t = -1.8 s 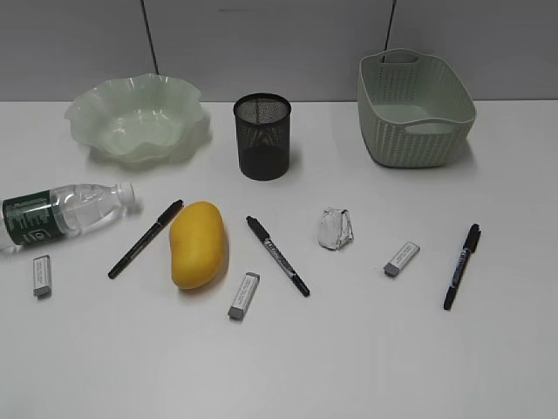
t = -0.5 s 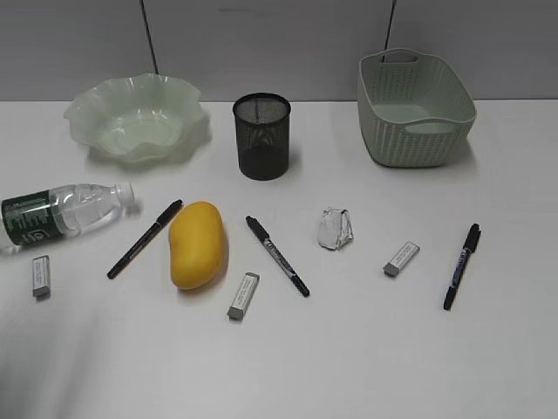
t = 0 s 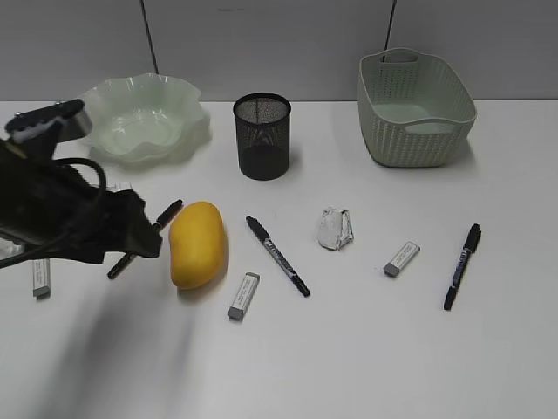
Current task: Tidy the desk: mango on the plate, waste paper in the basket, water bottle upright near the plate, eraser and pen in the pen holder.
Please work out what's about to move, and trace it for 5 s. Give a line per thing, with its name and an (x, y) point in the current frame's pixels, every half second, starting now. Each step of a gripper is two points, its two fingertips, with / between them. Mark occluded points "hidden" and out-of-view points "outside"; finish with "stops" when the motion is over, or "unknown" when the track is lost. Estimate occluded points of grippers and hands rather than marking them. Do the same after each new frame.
yellow mango: (197, 245) (197, 245) (199, 241) (192, 215) (166, 158) (122, 83) (138, 114) (142, 119) stops
robot's left gripper: (99, 254)/(148, 249) (159, 263)/(206, 255) (179, 258)/(224, 248) (184, 264)/(225, 253) (156, 181)/(198, 169) (95, 68)/(132, 53) (125, 124)/(158, 114) (117, 119)/(154, 111) (67, 101)/(111, 99) (13, 92)/(64, 91) outside

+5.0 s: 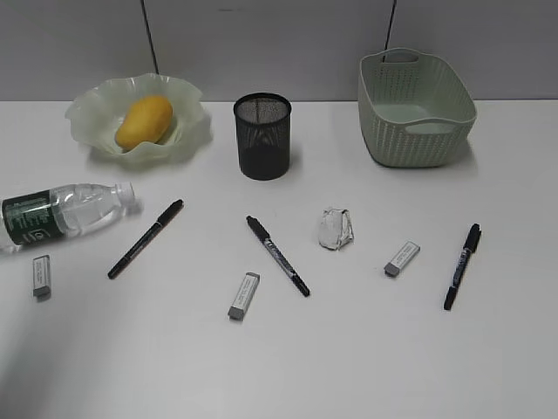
crumpled white paper: (336, 229) (336, 229) (336, 229) (336, 229) (336, 229) (336, 229) (336, 229) (336, 229) (335, 192) (386, 87) (426, 65)
robot's right gripper: outside outside outside outside (464, 134)/(511, 131) (339, 184)/(386, 184) (317, 207)/(359, 207) (318, 226)/(351, 226) (326, 211)/(342, 211) (370, 82)/(386, 81) (433, 51)/(453, 51)

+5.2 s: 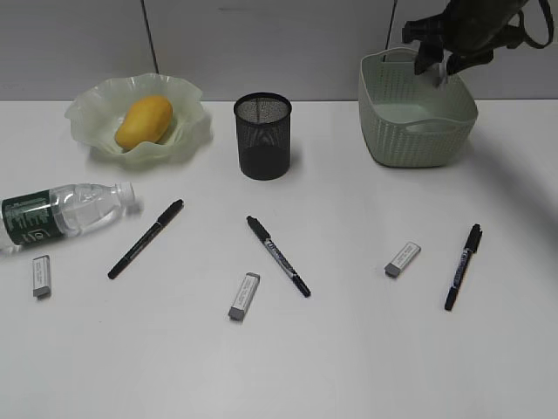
crumpled white paper: (439, 67) (426, 129) stops
robot's left gripper: outside outside outside outside outside outside outside outside outside/(6, 161) (34, 147)/(66, 172) (49, 180)/(66, 212)
robot's right gripper: (419, 66)/(448, 67) (418, 64)/(463, 63) (465, 20)/(515, 17) outside outside outside stops

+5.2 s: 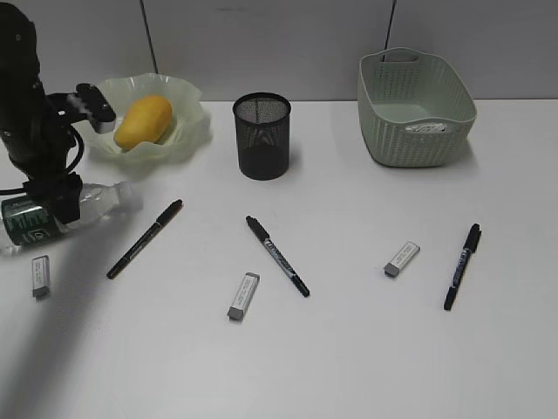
clear water bottle with green label: (60, 214) (59, 213) (48, 165) (37, 120) (37, 121) (36, 122) (38, 124) (45, 130) (53, 136) (55, 139) (61, 143)
robot's left gripper: (53, 184)/(68, 217) (64, 204)/(74, 229) (62, 168)/(81, 190) (25, 116)/(56, 122) outside/(18, 101) (6, 98)/(50, 92) (17, 119)/(56, 106) (28, 124)/(67, 114) (37, 129)/(77, 121) (35, 131)/(84, 121) (46, 146)/(94, 135)

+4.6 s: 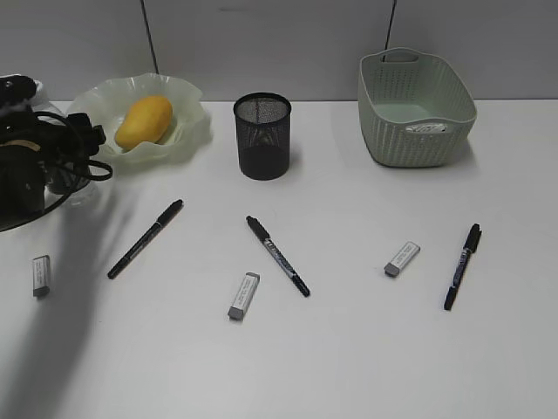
clear water bottle with green label: (56, 141) (63, 143) (70, 145) (75, 146) stops
robot's left gripper: (36, 133)/(85, 122) (48, 153)/(97, 141) (56, 168)/(107, 165) (65, 184)/(116, 180) (47, 192)/(97, 189) (19, 210)/(65, 213) outside outside outside stops

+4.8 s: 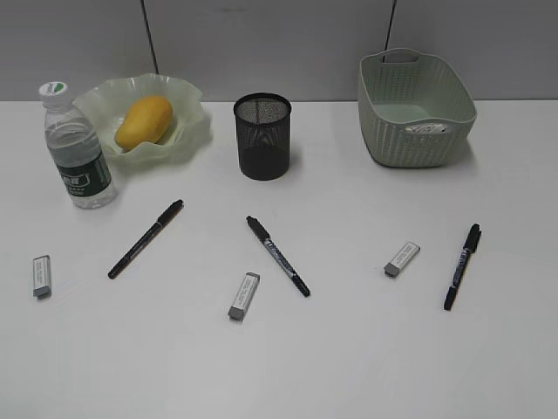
black marker pen: (462, 266) (462, 266) (462, 266) (462, 266) (461, 266) (461, 266) (464, 266) (466, 266) (469, 265) (373, 150) (286, 13)
robot's right gripper: outside (516, 224)/outside (463, 213)/(502, 222) (457, 238)/(486, 245) (460, 234)/(480, 240) (460, 235)/(481, 240) (460, 236)/(480, 241) (460, 241)/(480, 246) (461, 235)/(473, 237) (356, 115)/(367, 116) outside

